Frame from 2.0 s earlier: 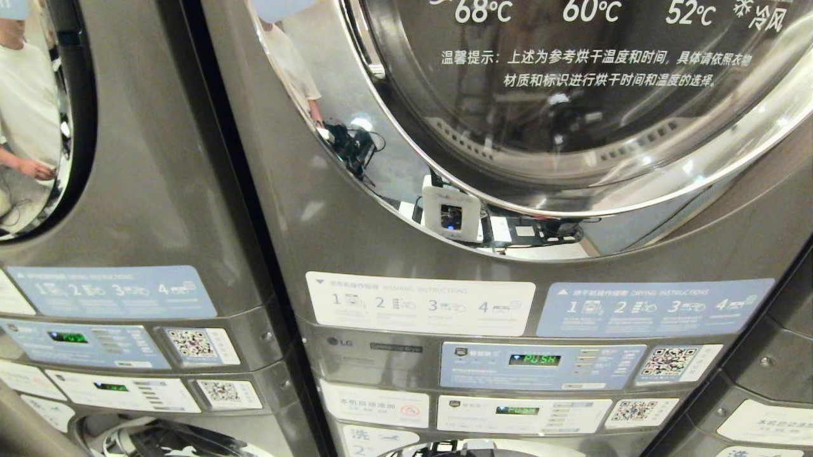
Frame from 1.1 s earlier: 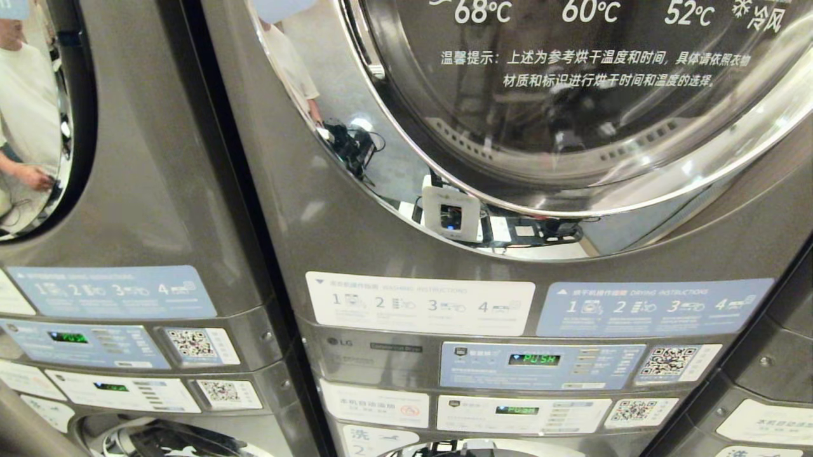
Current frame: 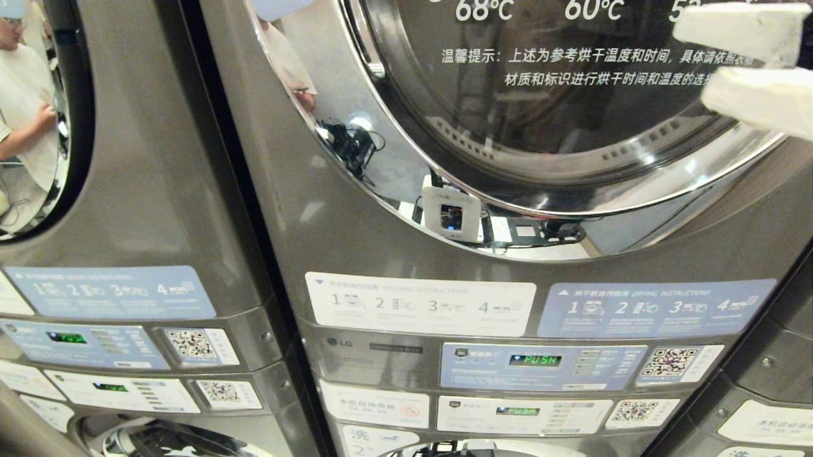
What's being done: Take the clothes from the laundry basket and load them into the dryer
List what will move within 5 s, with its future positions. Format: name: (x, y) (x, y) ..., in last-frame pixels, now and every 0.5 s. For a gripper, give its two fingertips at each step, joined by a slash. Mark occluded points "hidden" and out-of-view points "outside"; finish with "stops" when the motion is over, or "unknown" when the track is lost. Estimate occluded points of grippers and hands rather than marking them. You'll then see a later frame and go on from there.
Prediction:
round chrome-rimmed dryer door: (559, 95) (559, 95) (559, 95) (559, 95) (558, 96) (549, 102) (533, 111) (510, 121) (506, 124) stops
right gripper: (704, 91)/(673, 25) (445, 10)/(489, 2) (344, 41)/(409, 0) (277, 73)/(359, 11) (258, 92)/(351, 28) (218, 122)/(350, 39) (190, 164)/(354, 49) (288, 250)/(382, 74) (359, 226)/(429, 51) (259, 149)/(396, 4) (175, 218)/(370, 30)

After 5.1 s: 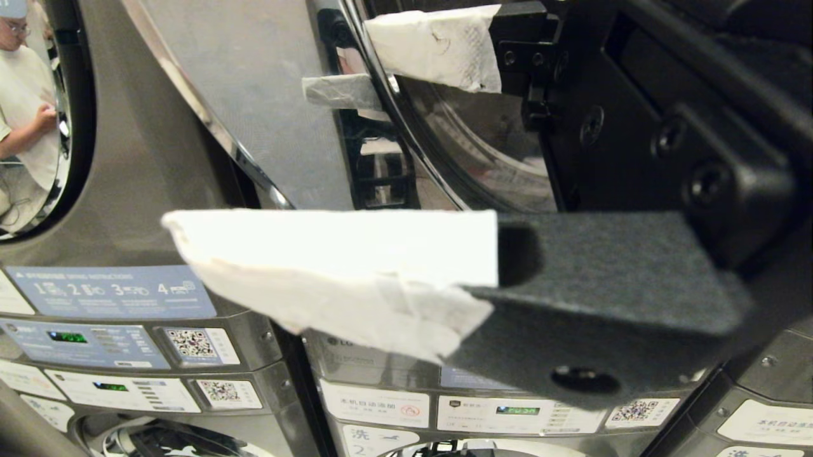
round chrome-rimmed dryer door: (500, 127) (484, 132) (467, 137) (465, 137) (465, 137) (465, 137) (465, 137) (465, 137) (476, 133) (496, 124) (516, 115)
right gripper: (165, 228)/(367, 34) (145, 351)/(392, 57) (277, 441)/(429, 69) (528, 330)/(512, 36) outside outside outside outside outside outside outside

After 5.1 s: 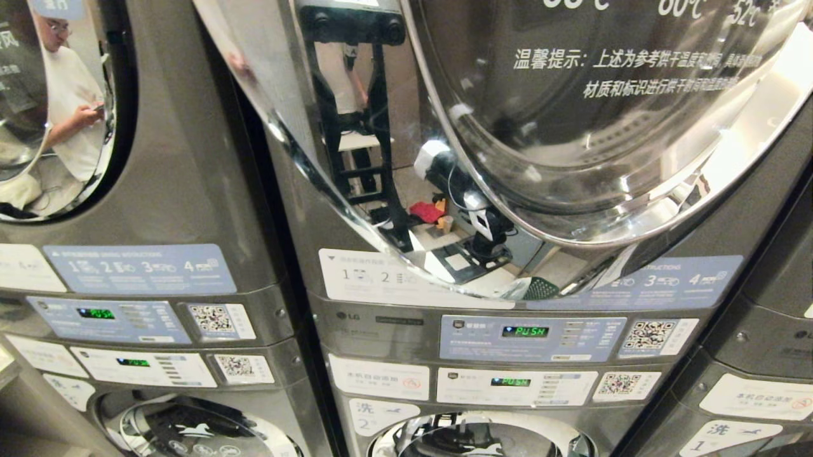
round chrome-rimmed dryer door: (518, 114) (522, 97) (526, 80) (489, 74) (426, 74) (362, 74) (280, 76) (264, 76) stops

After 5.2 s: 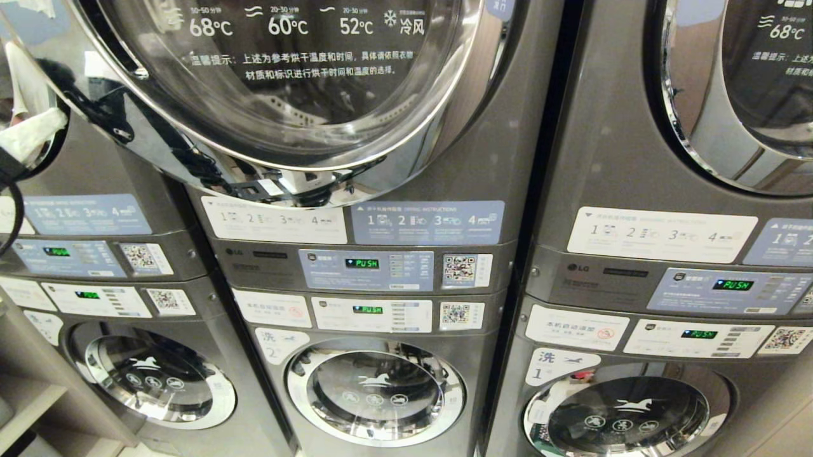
round chrome-rimmed dryer door: (262, 76) (259, 78) (256, 80) (252, 85) (248, 97) (248, 109) (250, 121) (254, 129) (257, 137) (261, 145) (270, 151)
left gripper: (63, 116)/(11, 44) (94, 98)/(38, 30) (125, 81)/(65, 16) (134, 82)/(67, 14) (108, 108)/(32, 32) outside outside outside (165, 159)/(38, 51) (194, 171)/(46, 51) (241, 187)/(60, 51)

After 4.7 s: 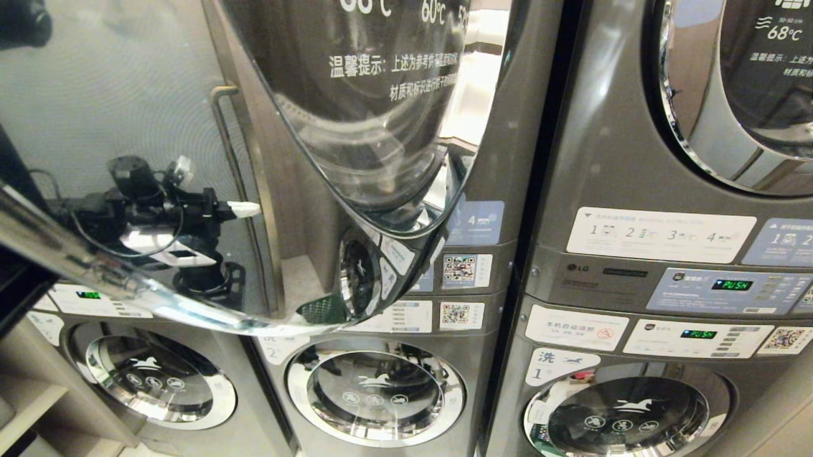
round chrome-rimmed dryer door: (263, 147) (275, 153) (299, 165) (427, 170) (526, 179) (571, 183) (590, 181) (610, 178) stops
left gripper: (210, 178)/(51, 51) (257, 190)/(65, 50) (305, 190)/(89, 44) (346, 189)/(113, 35) (383, 186)/(134, 24) (407, 186)/(152, 19) (424, 187)/(167, 18) (441, 189)/(183, 18) (438, 185)/(192, 27) (399, 193)/(157, 44) (379, 207)/(128, 53)

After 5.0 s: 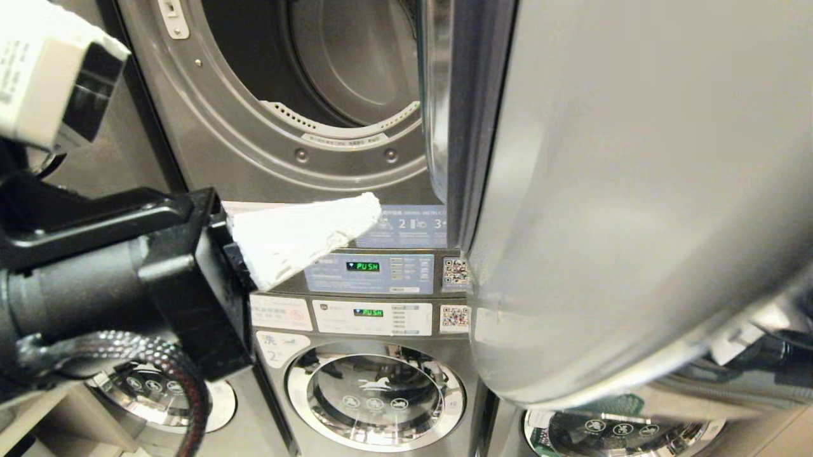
round chrome-rimmed dryer door: (614, 178) (610, 176) (591, 146) (599, 148) (634, 152) (662, 143) (677, 123) (669, 110) (667, 104) stops
left gripper: (379, 207)/(128, 53) (375, 207)/(124, 50) (372, 211)/(113, 51) (418, 154)/(182, 0) (484, 146)/(288, 0) (597, 112)/(438, 0) (703, 75)/(573, 0) (540, 115)/(446, 0) (330, 284)/(214, 207) outside outside

